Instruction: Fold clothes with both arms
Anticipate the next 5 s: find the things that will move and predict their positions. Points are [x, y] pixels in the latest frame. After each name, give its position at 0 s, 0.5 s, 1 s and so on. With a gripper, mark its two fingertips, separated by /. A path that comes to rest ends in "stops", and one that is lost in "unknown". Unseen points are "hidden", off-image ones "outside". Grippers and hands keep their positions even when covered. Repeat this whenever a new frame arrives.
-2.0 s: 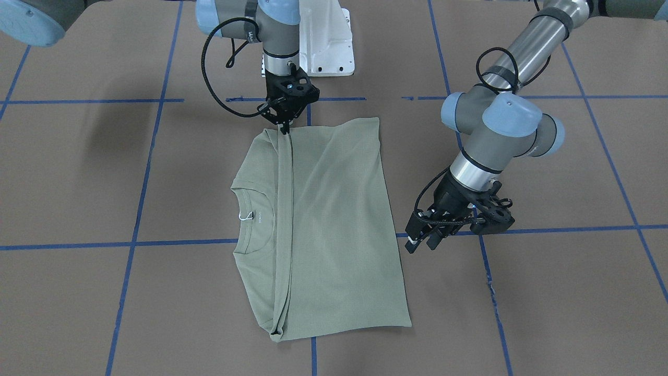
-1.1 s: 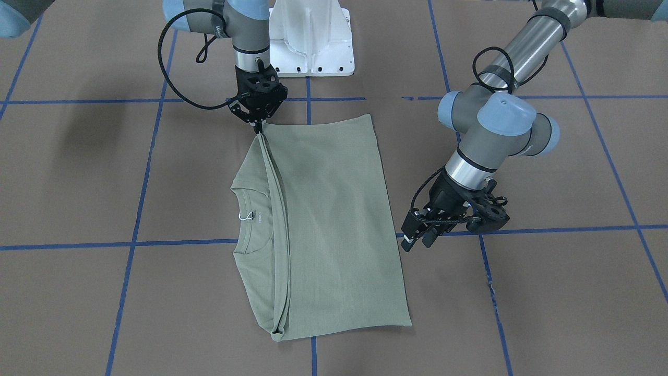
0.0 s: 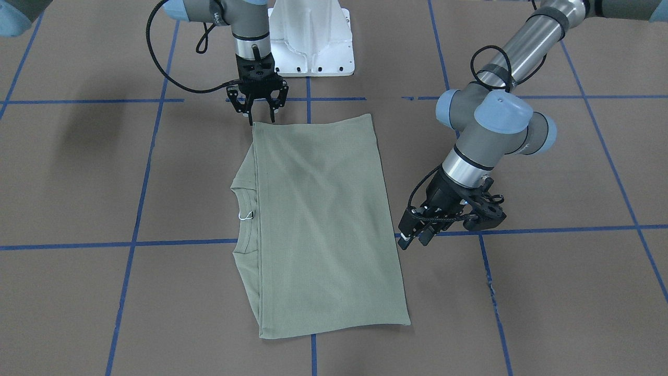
robot's left gripper: [421, 244]/[402, 247] [421, 244]/[402, 247] [421, 244]/[402, 247] [421, 244]/[402, 247] [422, 244]/[402, 247] [421, 244]/[402, 247] [411, 198]/[394, 200] [390, 129]/[374, 132] [380, 112]/[366, 116] [375, 115]/[361, 118] [373, 118]/[363, 121]
robot's right gripper: [272, 123]/[253, 125] [274, 128]/[254, 125] [267, 141]/[249, 131] [272, 144]/[253, 132] [268, 142]/[258, 136] [264, 140]/[262, 139] [267, 129]/[265, 128] [266, 123]/[265, 122] stops

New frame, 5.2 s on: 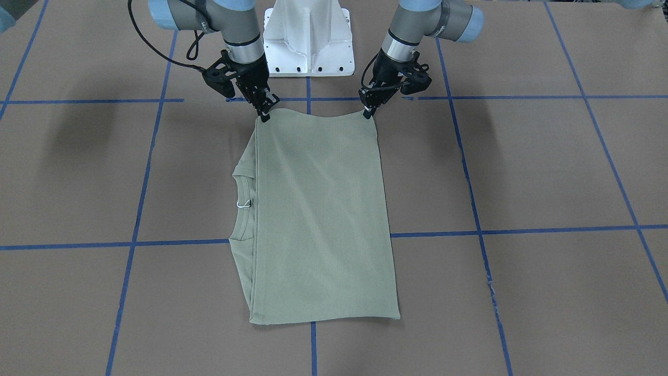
green t-shirt: [317, 217] [315, 209] [312, 205] [309, 202] [306, 199] [306, 204] stops
robot's left gripper: [369, 118]/[365, 119] [360, 98]/[359, 98] [346, 51]/[345, 51] [356, 91]/[355, 91] [363, 142]/[362, 142] [372, 196]/[371, 196] [395, 257]/[378, 261] [414, 257]/[383, 259] [441, 224]/[410, 220] [470, 199]/[438, 192] [477, 195]/[444, 187]
robot's right gripper: [266, 122]/[264, 121] [265, 107]/[263, 106] [257, 76]/[255, 75] [244, 118]/[243, 117] [246, 171]/[245, 170] [252, 208]/[250, 207] [245, 258]/[228, 249] [212, 264]/[178, 252] [195, 229]/[166, 220] [242, 199]/[236, 197] [271, 206]/[271, 206]

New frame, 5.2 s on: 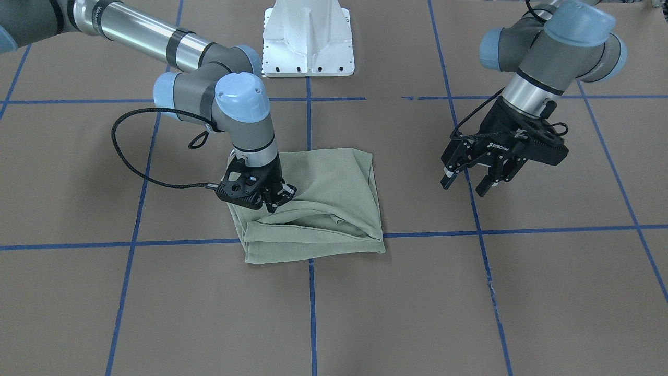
robot's left gripper: [477, 194]/[444, 187] [480, 192]/[447, 185] [486, 190]/[454, 183] [528, 195]/[492, 187] [624, 193]/[582, 182] outside outside outside outside outside outside
robot's right gripper: [273, 212]/[273, 212] [269, 244]/[269, 244] [239, 283]/[239, 283] [166, 275]/[166, 275] [35, 245]/[35, 245] outside outside outside outside stops

